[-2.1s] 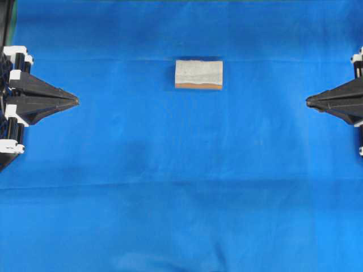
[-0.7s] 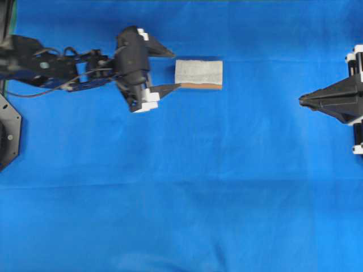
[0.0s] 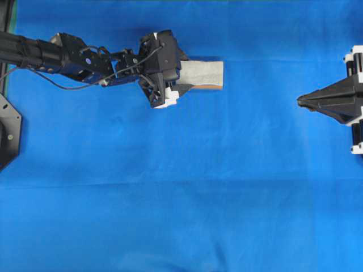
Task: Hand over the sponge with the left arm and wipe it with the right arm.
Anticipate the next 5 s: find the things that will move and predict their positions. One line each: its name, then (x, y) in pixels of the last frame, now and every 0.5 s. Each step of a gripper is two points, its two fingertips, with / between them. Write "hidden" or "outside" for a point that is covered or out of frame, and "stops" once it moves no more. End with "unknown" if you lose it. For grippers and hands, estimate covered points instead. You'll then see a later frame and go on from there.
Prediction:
grey and orange sponge: (200, 75) (193, 73) (196, 90) (198, 107) (199, 118) (199, 117) (199, 116) (198, 117) (198, 118) (198, 121) (197, 126)
robot's left gripper: (187, 55)/(193, 89) (183, 64)/(186, 79) (183, 75)/(187, 92) (187, 108)/(191, 125) (188, 108)/(192, 125) (188, 107)/(192, 124) (189, 107)/(191, 122) (188, 107)/(191, 122) (192, 107)/(194, 120) (169, 93)/(173, 133) (144, 89)/(146, 130)
robot's right gripper: (304, 108)/(303, 95) (300, 107)/(299, 94) (292, 101)/(292, 88) (285, 101)/(285, 89) (252, 117)/(252, 93) (213, 138)/(214, 95) (200, 136)/(204, 96) (201, 128)/(203, 101) (203, 124)/(204, 105) (204, 125)/(205, 106) (199, 135)/(200, 118)

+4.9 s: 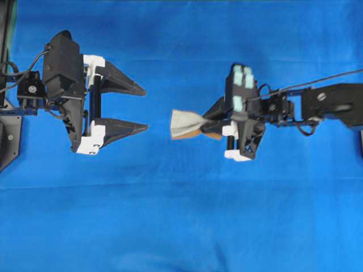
grey and orange sponge: (197, 124) (196, 134) (199, 107) (200, 115) (199, 134) (200, 141) (211, 82) (206, 89) (202, 142) (203, 144) (205, 122)
robot's right gripper: (200, 133)/(201, 116) (200, 148)/(201, 132) (202, 115)/(205, 100) (207, 83)/(211, 68) (205, 141)/(206, 126) (208, 160)/(207, 145) (214, 85)/(217, 70) (210, 92)/(212, 76) (209, 161)/(209, 146) (210, 152)/(210, 136) (211, 119)/(213, 104)

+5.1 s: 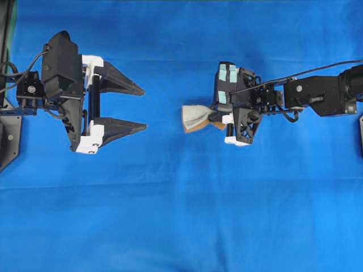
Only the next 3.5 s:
robot's left gripper: (144, 89)/(146, 129) (144, 88)/(146, 129) (144, 88)/(145, 129) (144, 88)/(146, 129) (143, 88)/(145, 128) (104, 76)/(102, 123) (51, 78)/(47, 126) (49, 89)/(45, 132)
robot's right gripper: (211, 119)/(212, 104) (209, 119)/(211, 103) (208, 124)/(213, 88) (225, 110)/(231, 68) (228, 109)/(234, 67) (279, 101)/(285, 53) (330, 107)/(335, 61) (327, 118)/(330, 74)

